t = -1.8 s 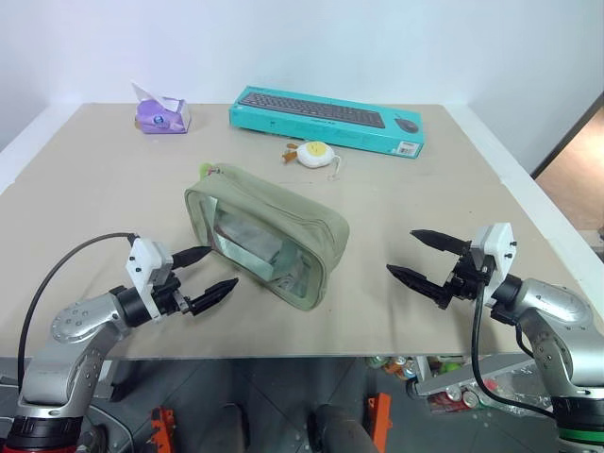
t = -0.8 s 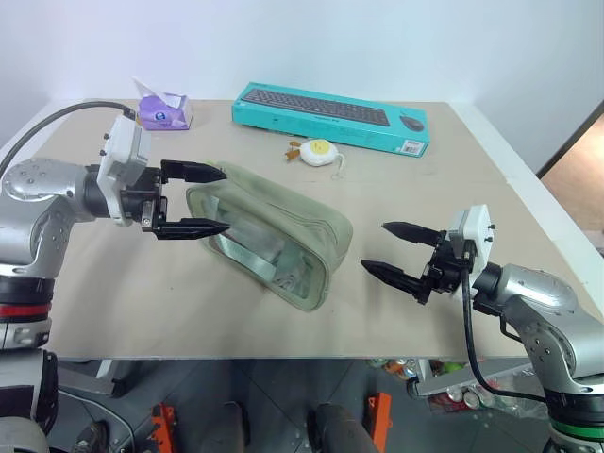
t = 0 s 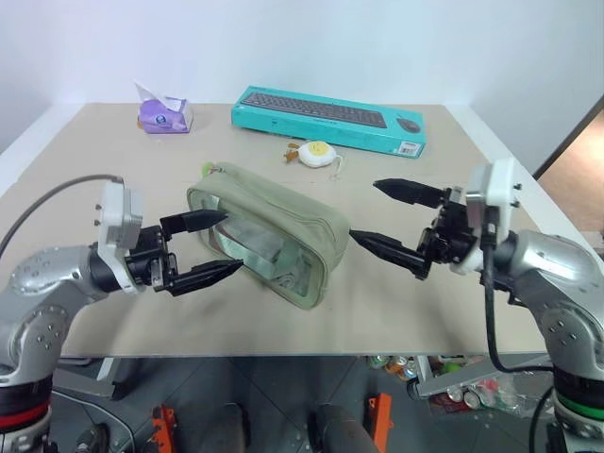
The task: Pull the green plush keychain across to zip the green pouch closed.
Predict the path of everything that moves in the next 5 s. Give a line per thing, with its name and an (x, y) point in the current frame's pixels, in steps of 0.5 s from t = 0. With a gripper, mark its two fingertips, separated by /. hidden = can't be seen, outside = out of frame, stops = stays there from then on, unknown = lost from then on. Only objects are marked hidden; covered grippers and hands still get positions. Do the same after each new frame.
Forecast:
green pouch with clear window: (267, 235) (267, 235) (269, 232) (292, 224) (320, 214) (332, 216) (333, 218) (331, 218) (329, 218) (324, 221) (329, 232)
green plush keychain: (208, 176) (208, 176) (211, 174) (229, 172) (250, 170) (260, 170) (262, 171) (260, 171) (258, 172) (235, 196) (238, 216)
left gripper: (228, 215)/(244, 262) (234, 221)/(257, 263) (241, 226)/(264, 269) (247, 231)/(269, 275) (254, 235)/(274, 279) (257, 238)/(276, 283) (267, 244)/(281, 293) (272, 248)/(283, 297) (271, 248)/(282, 296) (269, 248)/(281, 295) (259, 250)/(272, 296)
right gripper: (373, 183)/(348, 231) (354, 189)/(334, 228) (347, 206)/(333, 230) (367, 198)/(359, 214) (394, 184)/(391, 195) (420, 150)/(405, 177) (426, 166)/(401, 202) (412, 197)/(390, 225) (395, 208)/(381, 224) (392, 201)/(383, 212) (397, 211)/(388, 220)

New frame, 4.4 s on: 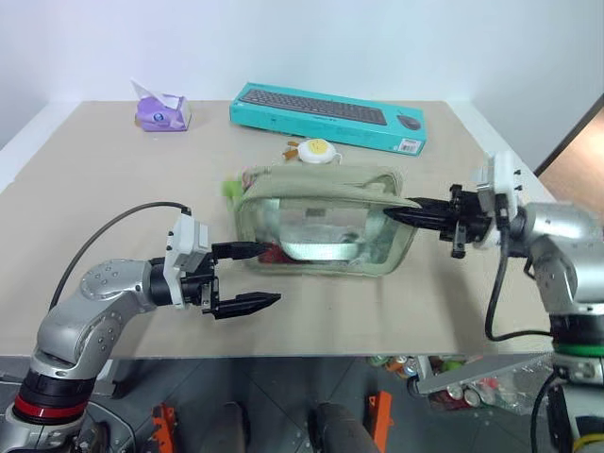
green pouch with clear window: (323, 220) (328, 230) (332, 237) stops
green plush keychain: (235, 193) (237, 214) (239, 225) (239, 224) (239, 222) (239, 223) (240, 216) (256, 205) (287, 198) (311, 191) (315, 192)
left gripper: (271, 248)/(282, 295) (260, 250)/(274, 296) (258, 253)/(272, 299) (254, 244)/(267, 288) (220, 210)/(237, 242) (217, 198)/(231, 226) (234, 199)/(238, 216) (251, 192)/(252, 199) (284, 181)/(285, 189) (310, 172)/(312, 180) (313, 170)/(314, 191)
right gripper: (392, 200)/(382, 210) (396, 209)/(387, 219) (399, 217)/(390, 226) (399, 222)/(390, 231) (398, 224)/(390, 233) (398, 224)/(390, 232) (399, 225)/(390, 234) stops

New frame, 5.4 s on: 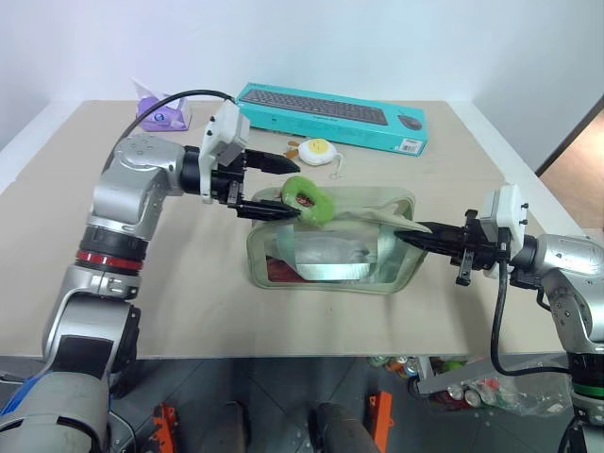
green pouch with clear window: (334, 240) (334, 240) (334, 238) (338, 238) (346, 243) (357, 252) (361, 256) (361, 255) (359, 243) (354, 223) (350, 222)
green plush keychain: (308, 199) (308, 199) (307, 193) (312, 192) (314, 193) (315, 195) (316, 195) (319, 193) (342, 175) (382, 150) (406, 180)
left gripper: (301, 170)/(301, 212) (249, 177)/(256, 216) (264, 197)/(280, 228) (271, 210)/(276, 219) (277, 216)/(280, 220) (283, 219)/(286, 224) (286, 220)/(289, 225) (288, 219)/(290, 224) (288, 210)/(291, 215) (286, 192)/(289, 196) (281, 192)/(284, 197)
right gripper: (402, 224)/(394, 232) (401, 224)/(393, 232) (400, 222)/(392, 230) (411, 215)/(396, 244) (391, 180)/(375, 226) (334, 159)/(319, 214) (305, 164)/(294, 210) (301, 183)/(295, 204) (321, 173)/(321, 181) (363, 142)/(365, 151) (391, 168)/(391, 176)

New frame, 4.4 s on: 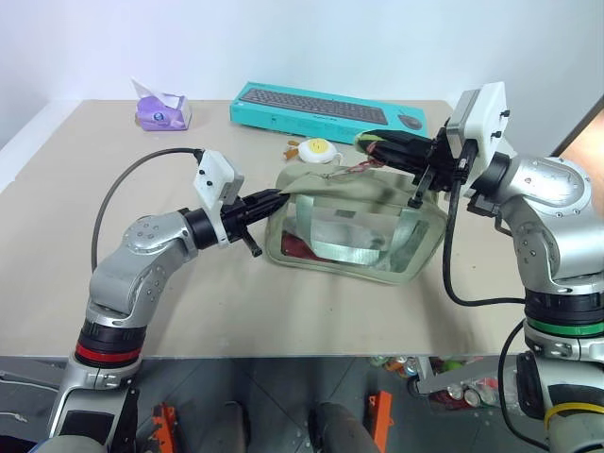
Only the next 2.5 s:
green pouch with clear window: (355, 223) (350, 222) (346, 221) (342, 224) stops
green plush keychain: (377, 144) (401, 174) (425, 203) (427, 255) (418, 251) (419, 276)
left gripper: (287, 192)/(290, 196) (282, 192)/(285, 197) (277, 193)/(280, 197) (273, 193)/(276, 196) (267, 191)/(273, 197) (235, 174)/(264, 195)
right gripper: (358, 137)/(360, 146) (386, 163)/(385, 171) (414, 189)/(411, 196) (423, 244)/(418, 251) (417, 233)/(411, 241) (470, 187)/(425, 206)

